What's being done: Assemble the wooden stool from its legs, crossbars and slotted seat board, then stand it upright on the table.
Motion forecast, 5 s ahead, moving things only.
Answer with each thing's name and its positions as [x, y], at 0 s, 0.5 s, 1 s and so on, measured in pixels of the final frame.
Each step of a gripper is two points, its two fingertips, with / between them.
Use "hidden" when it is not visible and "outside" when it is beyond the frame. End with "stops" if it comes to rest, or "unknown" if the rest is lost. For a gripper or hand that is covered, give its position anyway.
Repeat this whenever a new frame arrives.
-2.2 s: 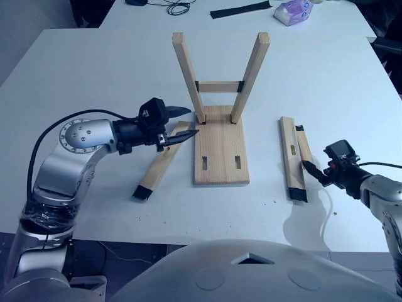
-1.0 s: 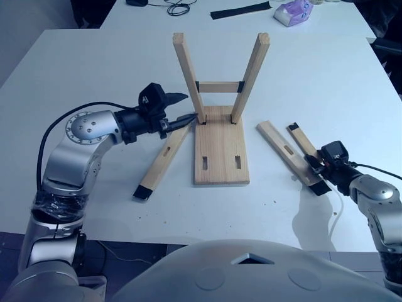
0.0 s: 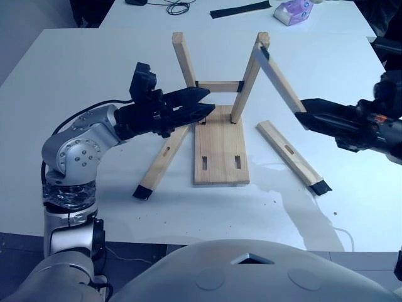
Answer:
short wooden crossbar: [283, 87] [255, 93] [245, 99] [235, 105] [232, 106] [230, 107] [187, 88] [160, 108] [155, 133] [154, 142] [154, 146]
left gripper: [210, 91]/[215, 106] [232, 90]/[234, 107] [241, 91]/[243, 108] [251, 93]/[253, 108] [252, 95]/[253, 108] [247, 97]/[248, 108] [202, 81]/[205, 94] [175, 104]/[175, 117] [169, 130]/[167, 143] [166, 140]/[164, 153] [167, 143]/[165, 156]
right gripper: [295, 113]/[301, 100] [272, 120]/[276, 105] [263, 125]/[268, 111] [255, 130]/[259, 116] [252, 131]/[256, 117] [251, 144]/[256, 124] [261, 153]/[268, 135] [269, 155]/[278, 141] [270, 156]/[279, 143] [269, 160]/[278, 145] [267, 162]/[276, 147]

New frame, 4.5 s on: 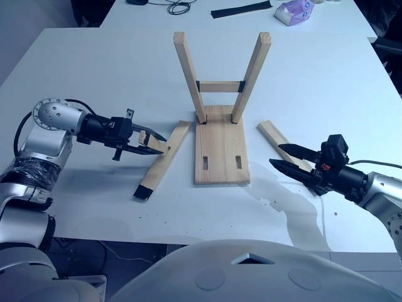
short wooden crossbar: [154, 142] [154, 146] [153, 152] [153, 154] [154, 153] [154, 147] [158, 141] [159, 140] stops
slotted wooden leg: [163, 160] [163, 161] [158, 167] [158, 172] [159, 172] [159, 167] [167, 160] [168, 159] [168, 159] [168, 159] [172, 159]
left gripper: [166, 140]/[164, 153] [167, 143]/[165, 156] [165, 150]/[162, 162] [166, 153]/[162, 164] [168, 152]/[165, 165] [165, 145]/[166, 164] [174, 123]/[178, 145] [176, 100]/[182, 125] [183, 84]/[189, 112] [184, 79]/[188, 107] [178, 57]/[182, 86]
right gripper: [269, 160]/[278, 145] [267, 162]/[276, 147] [266, 163]/[274, 149] [265, 164]/[274, 149] [263, 165]/[271, 150] [263, 168]/[270, 152] [263, 164]/[271, 149] [263, 162]/[270, 146] [259, 161]/[268, 146] [256, 163]/[265, 148] [255, 163]/[264, 147]

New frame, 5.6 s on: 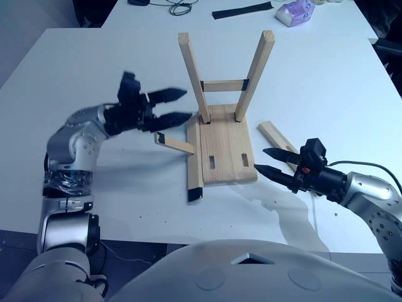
short wooden crossbar: [174, 143] [173, 144] [173, 144] [188, 141] [185, 138] [176, 134] [167, 130] [172, 128] [177, 127] [169, 107] [142, 58]
slotted wooden leg: [195, 158] [193, 159] [193, 159] [192, 160] [188, 158] [181, 154] [175, 150] [178, 148] [180, 146] [173, 129] [150, 88]
stool seat board with two braced legs: [227, 115] [225, 115] [225, 115] [225, 115] [225, 115] [225, 115] [225, 115] [232, 115] [239, 115] [243, 116] [244, 115]
left gripper: [187, 92]/[193, 115] [229, 98]/[237, 135] [218, 161]/[225, 191] [200, 171]/[205, 199] [190, 171]/[192, 199] [177, 163]/[185, 186] [163, 154]/[178, 172] [163, 155]/[178, 169] [164, 155]/[177, 165] [157, 139]/[170, 146] [138, 99]/[152, 101]

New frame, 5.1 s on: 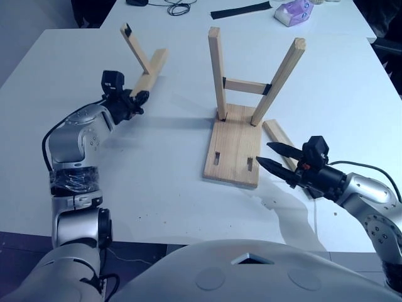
short wooden crossbar: [136, 48] hidden hidden hidden [264, 19] [259, 35] [257, 45] [258, 45] [255, 47] [254, 48] [252, 51]
slotted wooden leg: [146, 80] [142, 5] hidden hidden [310, 71] [309, 87] [309, 97] [310, 95] [309, 95] stops
left gripper: [134, 91]/[149, 93] [129, 15]/[150, 13] [223, 0]/[242, 0] [224, 56]/[237, 72] [226, 95]/[235, 120] [229, 109]/[237, 133] [232, 117]/[239, 141] [233, 118]/[241, 141] stops
right gripper: [256, 157]/[266, 143] [258, 151]/[268, 137] [276, 123]/[286, 106] [299, 114]/[301, 92] [313, 110]/[309, 83] [312, 113]/[303, 82] [305, 119]/[300, 87] [292, 123]/[301, 95] [291, 120]/[300, 93] [292, 116]/[298, 88] [291, 108]/[294, 83]

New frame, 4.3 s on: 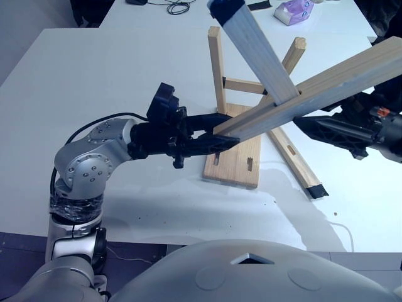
short wooden crossbar: [255, 47] [253, 50] [251, 52] [252, 52] [254, 64] [247, 102] [241, 133] [244, 135] [246, 137] [246, 140] [246, 144]
slotted wooden leg: [308, 95] [308, 93] [308, 92] [308, 94] [310, 92] [298, 117] [288, 137] [292, 137] [295, 137] [294, 140] [293, 143]
stool seat board with two braced legs: [244, 115] [244, 115] [244, 115] [244, 115] [244, 115] [244, 115] [244, 115] [247, 116] [247, 116] [250, 117] [252, 118]
left gripper: [232, 117]/[240, 140] [234, 118]/[242, 141] [236, 120]/[243, 142] [236, 120]/[244, 142] [223, 142]/[226, 165] [220, 155]/[221, 180] [217, 166]/[216, 191] [216, 167]/[216, 193] [215, 165]/[216, 190] stops
right gripper: [293, 120]/[300, 89] [291, 111]/[295, 85] [290, 104]/[293, 84] [288, 106]/[293, 85] [285, 104]/[291, 85] [275, 130]/[279, 111] [268, 151]/[270, 131] [271, 152]/[274, 133] [273, 153]/[275, 133] [273, 156]/[275, 137] [273, 159]/[274, 140]

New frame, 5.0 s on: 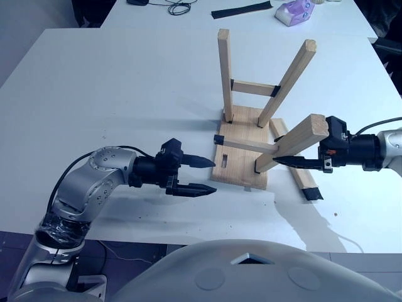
short wooden crossbar: [246, 144] [239, 146] [238, 143] [236, 143] [233, 145] [234, 146] stops
slotted wooden leg: [293, 143] [285, 144] [281, 141] [278, 140] [277, 143] [279, 145] [282, 147] stops
slotted wooden leg: [295, 159] [291, 159] [291, 159] [291, 159] [291, 158] [292, 158] [293, 158] [293, 158] [312, 137] [324, 103] [305, 71]
stool seat board with two braced legs: [252, 118] [245, 117] [243, 117] [240, 117] [238, 117] [240, 117] stops
left gripper: [215, 165]/[217, 189] [216, 165]/[217, 190] [217, 166]/[217, 191] [218, 166]/[218, 191] [215, 165]/[217, 190] [207, 161]/[210, 186] [200, 157]/[204, 181] [193, 150]/[198, 174] [163, 99]/[174, 120] [156, 49]/[170, 67] [205, 41]/[216, 61]
right gripper: [273, 159]/[274, 140] [266, 159]/[267, 141] [264, 157]/[265, 139] [262, 156]/[262, 138] [264, 159]/[267, 143] [275, 164]/[287, 151] [285, 169]/[306, 158] [288, 172]/[307, 164] [307, 153]/[326, 148] [321, 123]/[340, 117] [308, 97]/[323, 84]

